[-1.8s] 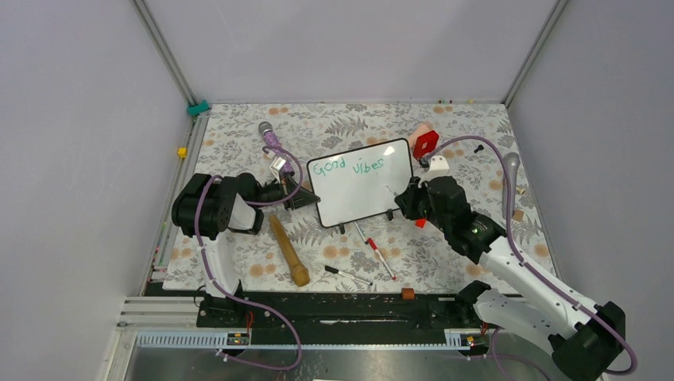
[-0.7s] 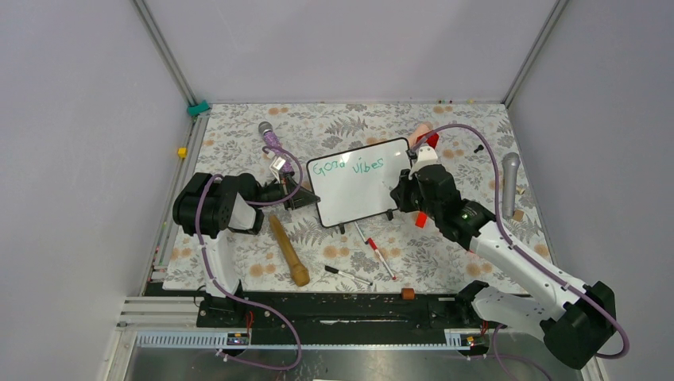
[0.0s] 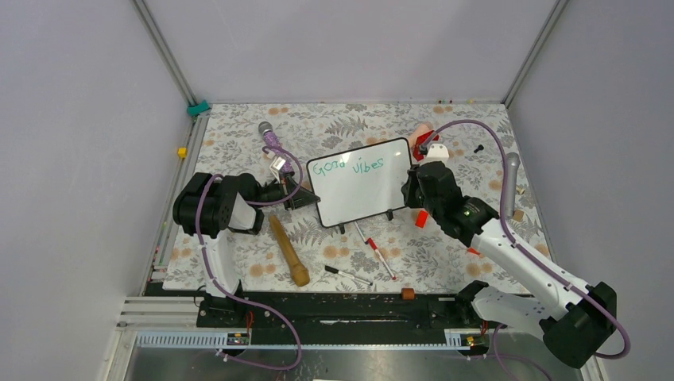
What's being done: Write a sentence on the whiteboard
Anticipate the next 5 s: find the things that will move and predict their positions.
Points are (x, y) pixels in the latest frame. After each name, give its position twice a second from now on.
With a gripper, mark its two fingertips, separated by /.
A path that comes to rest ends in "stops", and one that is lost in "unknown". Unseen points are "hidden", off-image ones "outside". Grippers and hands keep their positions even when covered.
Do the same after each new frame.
robot's right gripper: (404, 188)/(406, 188) (402, 188)/(403, 188) (403, 188)/(405, 188) (403, 188)/(405, 188) (403, 189)/(405, 189) (389, 183)/(391, 183) (354, 197)/(355, 196) (336, 201)/(338, 201) stops

